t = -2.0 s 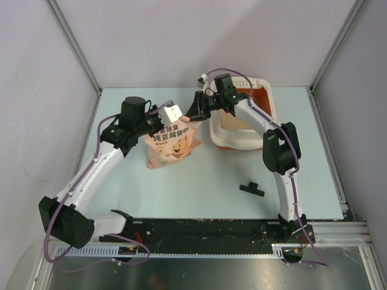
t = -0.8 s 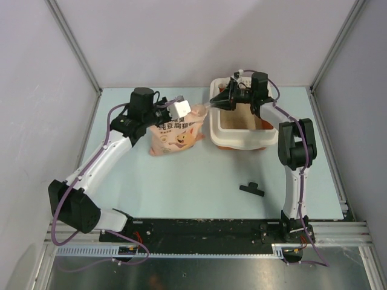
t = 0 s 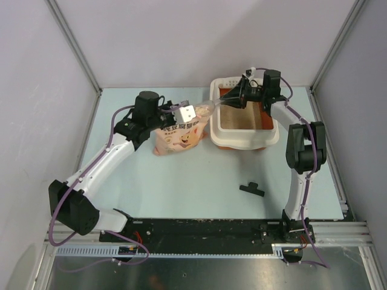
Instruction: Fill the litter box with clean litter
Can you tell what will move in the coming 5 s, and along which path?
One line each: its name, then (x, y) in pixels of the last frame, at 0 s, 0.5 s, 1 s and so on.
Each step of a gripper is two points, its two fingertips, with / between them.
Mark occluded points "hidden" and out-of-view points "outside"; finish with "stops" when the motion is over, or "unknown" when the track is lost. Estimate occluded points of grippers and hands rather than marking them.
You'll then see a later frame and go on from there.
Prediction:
clear plastic scoop: (210, 107) (212, 106) (217, 103) (230, 98) (253, 95) (256, 94) (253, 94) (243, 90) (233, 85) (217, 97) (208, 109)
robot's right gripper: (221, 99)/(221, 101) (224, 97)/(225, 100) (233, 94)/(233, 97) (245, 91)/(245, 94) (272, 89)/(272, 92) (271, 71)/(273, 72) (268, 89)/(270, 91) (266, 76)/(270, 74) (242, 76)/(245, 75) (225, 89)/(227, 88) (205, 104)/(208, 103)

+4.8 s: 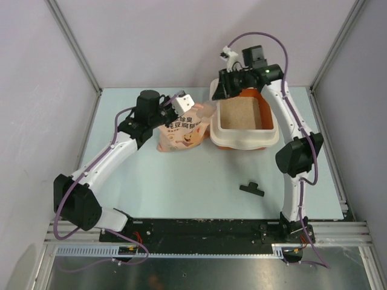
clear plastic scoop: (209, 107) (204, 115) (202, 117) (198, 118) (200, 115) (204, 110) (208, 106) (212, 103) (217, 100) (229, 95) (250, 92)
robot's left gripper: (179, 109)/(179, 109) (179, 111)/(179, 111) (179, 116)/(179, 116) (178, 117)/(178, 117) (175, 112)/(175, 112) (177, 111)/(177, 111) (177, 110)/(177, 110) (178, 111)/(178, 111) (178, 110)/(178, 110) (180, 107)/(180, 107) (182, 105)/(182, 105)
robot's right gripper: (213, 99)/(216, 98) (200, 112)/(204, 111) (193, 120)/(196, 119) (190, 118)/(193, 119) (200, 106)/(201, 108) (215, 101)/(215, 104) (218, 98)/(219, 101) (225, 94)/(226, 97) (232, 91)/(233, 94) (246, 87)/(246, 89) (275, 87)/(275, 90)

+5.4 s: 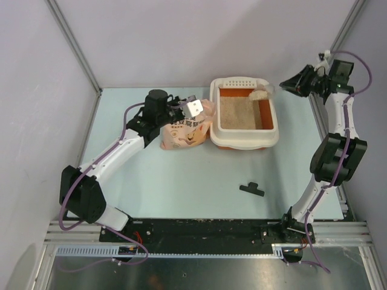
clear plastic scoop: (265, 91) (272, 89) (247, 92) (217, 99) (209, 111) (203, 118) (200, 117) (201, 112) (207, 108) (211, 106) (214, 104)
robot's right gripper: (281, 85)/(282, 87) (290, 85)/(293, 87) (254, 83)/(258, 81) (224, 94)/(227, 92) (209, 103)/(212, 102) (201, 116)/(205, 116) (194, 118)/(197, 119) (204, 106)/(205, 109) (216, 103)/(217, 106) (221, 99)/(222, 102) (228, 97)/(228, 100)

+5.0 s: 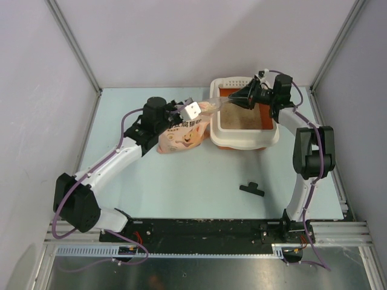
clear plastic scoop: (215, 104) (226, 98) (241, 91) (255, 85) (255, 107) (267, 99) (227, 83) (218, 99) (209, 110) (205, 117) (202, 120)
robot's right gripper: (229, 97)/(229, 99) (236, 94)/(236, 97) (265, 88)/(265, 91) (268, 77)/(270, 80) (264, 100)/(266, 102) (274, 92)/(277, 92) (237, 75)/(240, 74) (226, 94)/(228, 93) (206, 108)/(209, 107) (204, 113)/(207, 112) (198, 119)/(201, 119)

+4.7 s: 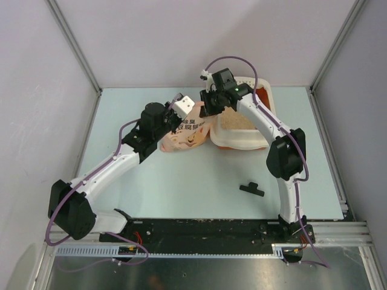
clear plastic scoop: (203, 120) (201, 120) (206, 109) (209, 109) (215, 106) (222, 101) (240, 96) (260, 92) (263, 95) (245, 91) (218, 99)
robot's right gripper: (201, 117)/(204, 116) (198, 118)/(201, 118) (205, 104)/(208, 105) (216, 103)/(217, 106) (228, 95)/(229, 98) (237, 94)/(238, 97) (258, 91)/(258, 94) (273, 83)/(274, 85) (279, 90)/(281, 93) (250, 83)/(254, 82) (223, 92)/(226, 91)

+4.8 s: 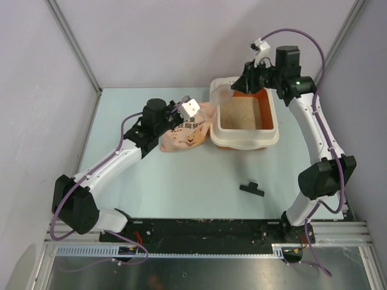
clear plastic scoop: (223, 94) (210, 108) (206, 113) (203, 119) (201, 120) (204, 114) (209, 109) (215, 105) (219, 106) (228, 106) (237, 108)
robot's right gripper: (232, 87)/(235, 85) (213, 101)/(216, 99) (203, 106)/(207, 105) (201, 117)/(205, 116) (197, 119)/(200, 119) (202, 104)/(203, 106) (220, 102)/(220, 104) (230, 96)/(230, 99) (234, 98)/(234, 100) (243, 98)/(243, 101) (258, 99)/(258, 102)

